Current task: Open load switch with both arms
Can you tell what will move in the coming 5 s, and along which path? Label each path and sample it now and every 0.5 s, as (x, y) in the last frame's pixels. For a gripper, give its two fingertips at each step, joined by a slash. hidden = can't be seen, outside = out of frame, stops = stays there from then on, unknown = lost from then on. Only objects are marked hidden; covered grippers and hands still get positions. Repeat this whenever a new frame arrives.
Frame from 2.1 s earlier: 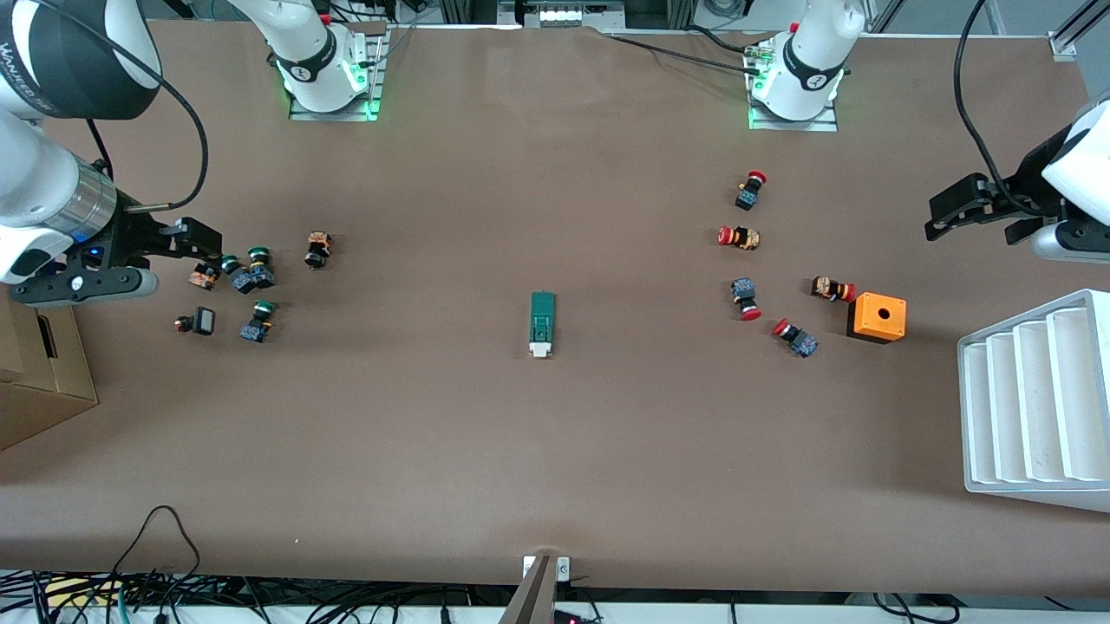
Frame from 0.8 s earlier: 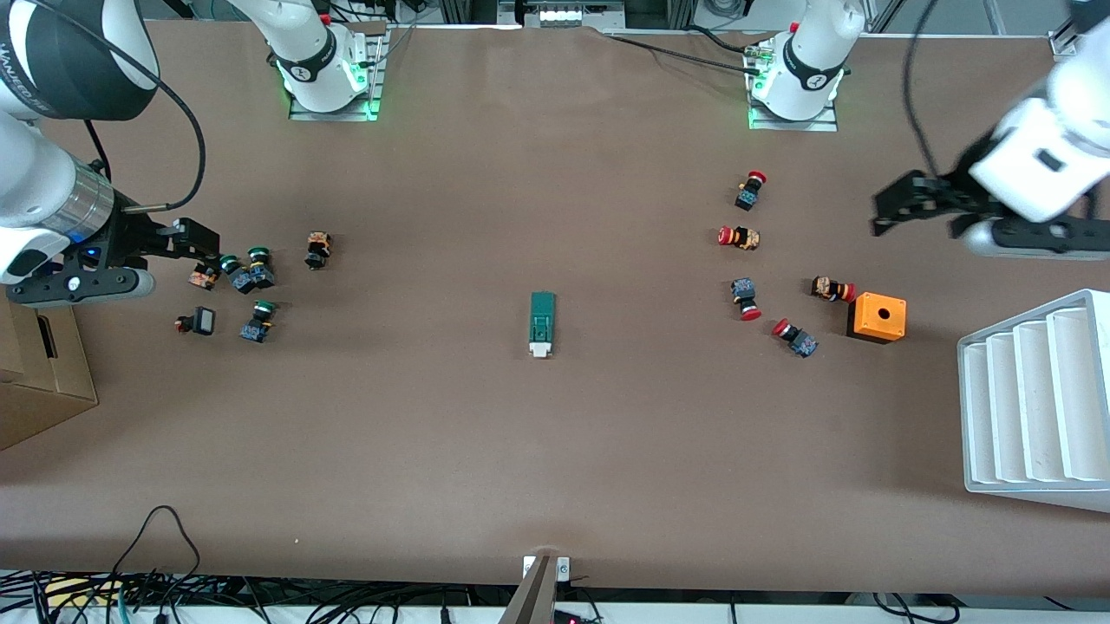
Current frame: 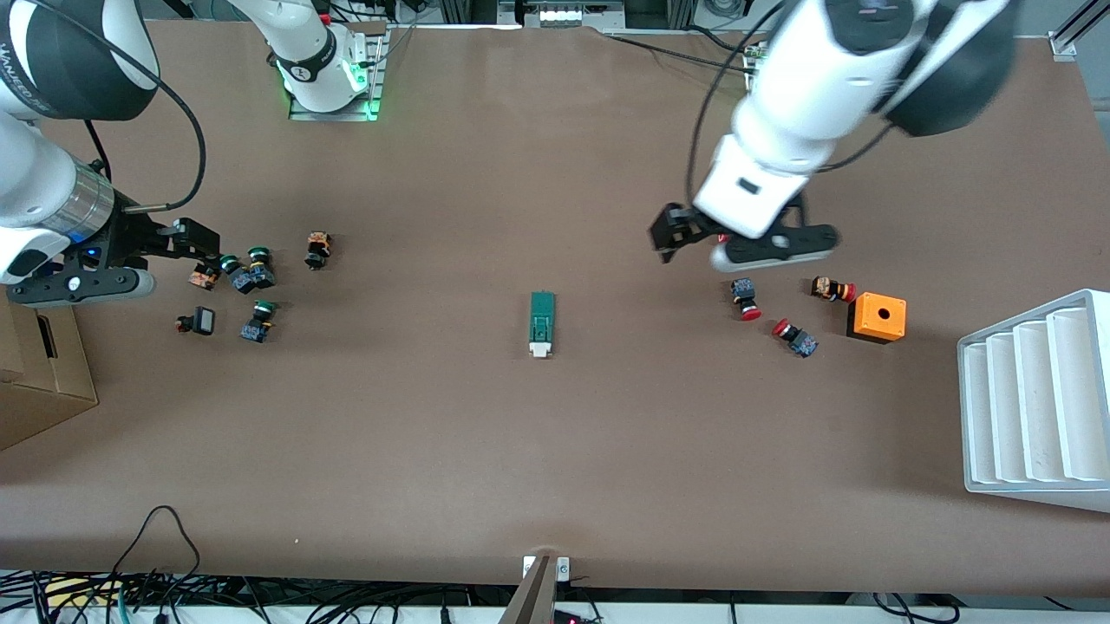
robot's left gripper: (663, 258)/(726, 248) (565, 282)/(624, 273) (528, 303)/(579, 297) (517, 308)/(563, 306) (525, 313)/(569, 313) (520, 309)/(563, 311) (518, 310)/(562, 313) (523, 314)/(555, 316) stops
robot's right gripper: (149, 269)/(215, 262) (149, 269)/(215, 263) (149, 269)/(215, 263) (149, 269)/(215, 263) (142, 270)/(209, 263) (142, 277)/(206, 266) (181, 320)/(238, 313) (306, 349)/(352, 368) (404, 361)/(433, 397) (492, 346)/(507, 389) (523, 336)/(531, 375)

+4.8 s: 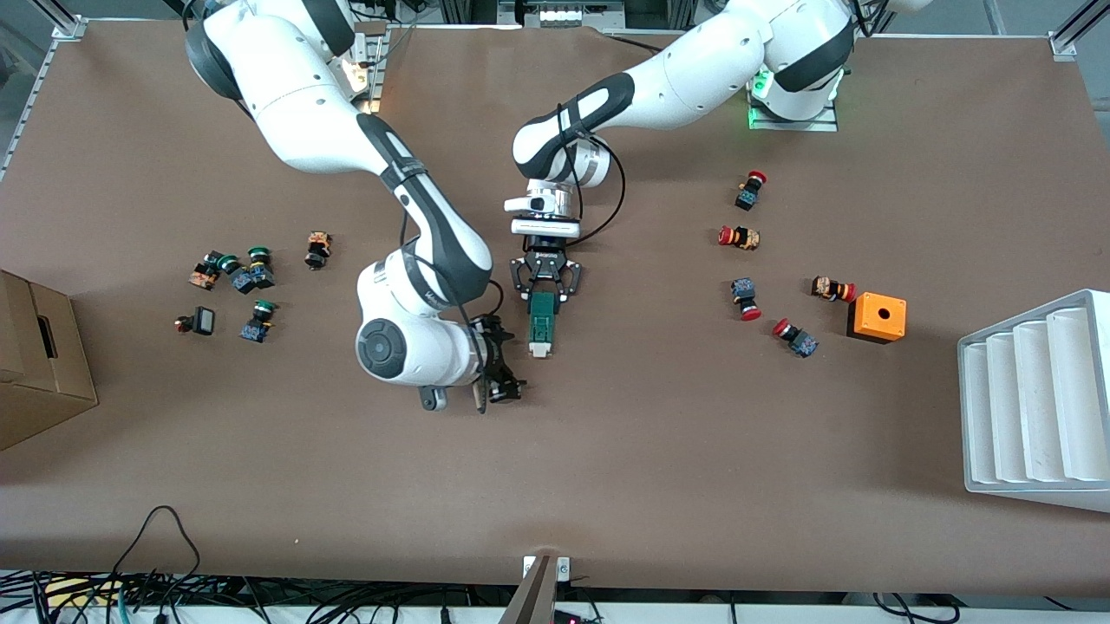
robot's right gripper: (511, 339)/(522, 381) (525, 342)/(533, 380) (528, 344)/(533, 380) (537, 339)/(541, 371) (539, 339)/(542, 369) (545, 339)/(547, 362) (544, 339)/(546, 359) (544, 341)/(546, 356) (544, 341)/(545, 353) (544, 340)/(546, 352) (543, 332)/(545, 343)

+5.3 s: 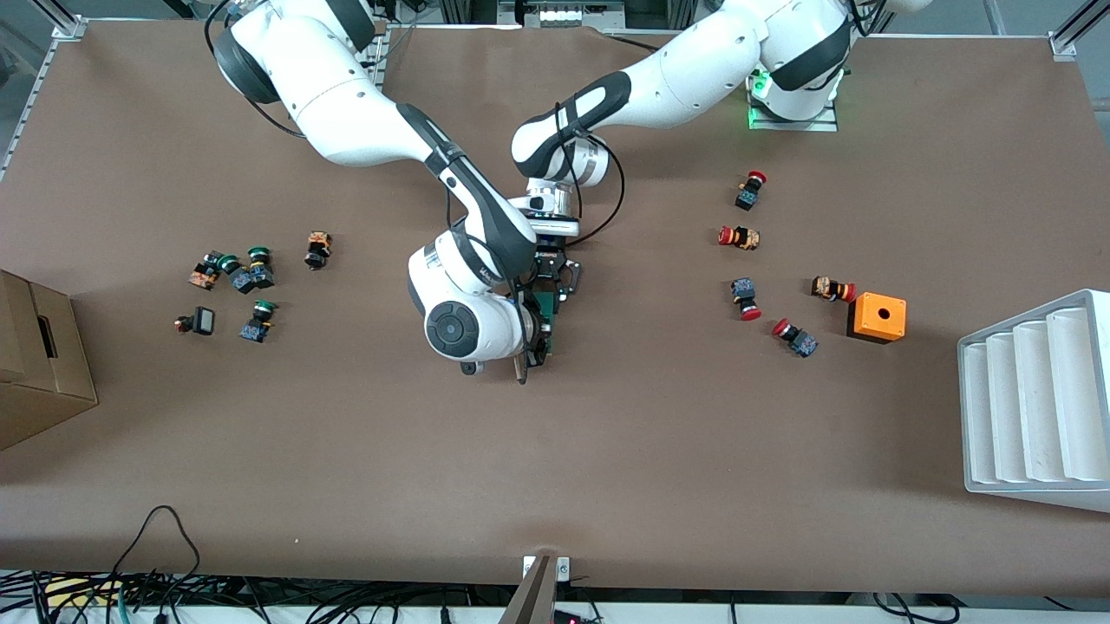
robot's right gripper: (544, 322)/(546, 333) (544, 320)/(546, 331) (543, 314)/(545, 326) (541, 314)/(543, 325) (543, 310)/(544, 320) (543, 303)/(545, 312) (543, 298)/(545, 307) (542, 296)/(544, 305) (542, 296)/(544, 305) (541, 295)/(544, 306) (522, 286)/(532, 322)

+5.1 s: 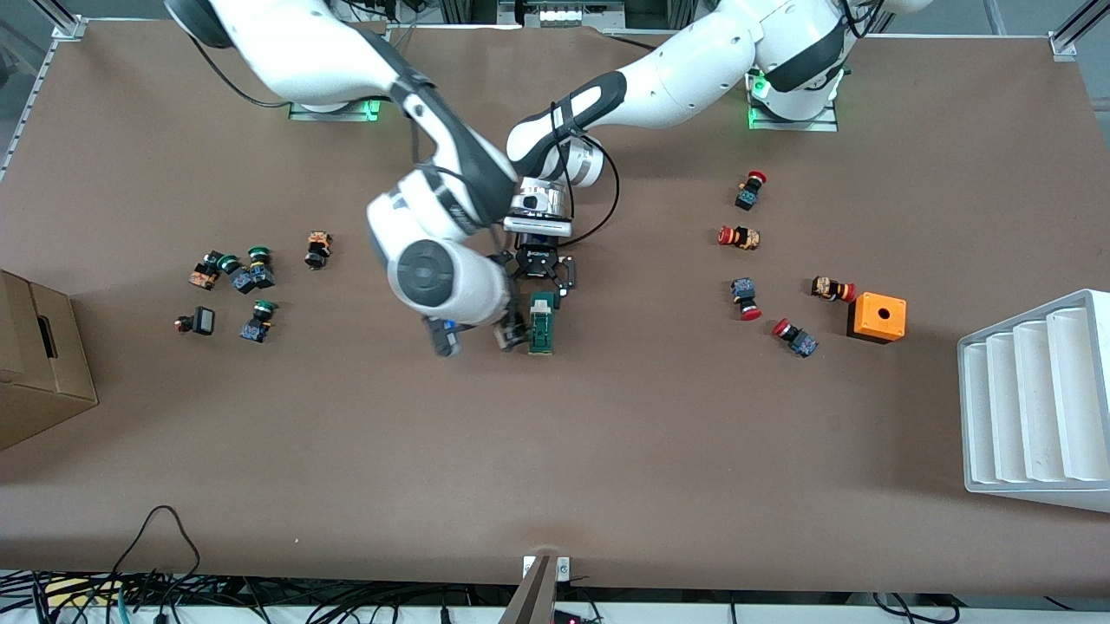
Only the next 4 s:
robot's left gripper: (511, 307)/(554, 311) (511, 307)/(555, 310) (507, 299)/(551, 302) (506, 287)/(553, 288) (508, 271)/(560, 271) (526, 268)/(584, 269) (614, 282)/(678, 283) (767, 281)/(833, 280) (876, 239)/(944, 241)
robot's right gripper: (513, 288)/(526, 326) (385, 306)/(422, 344) (244, 271)/(297, 283) (139, 240)/(202, 237) (128, 245)/(194, 242) stops

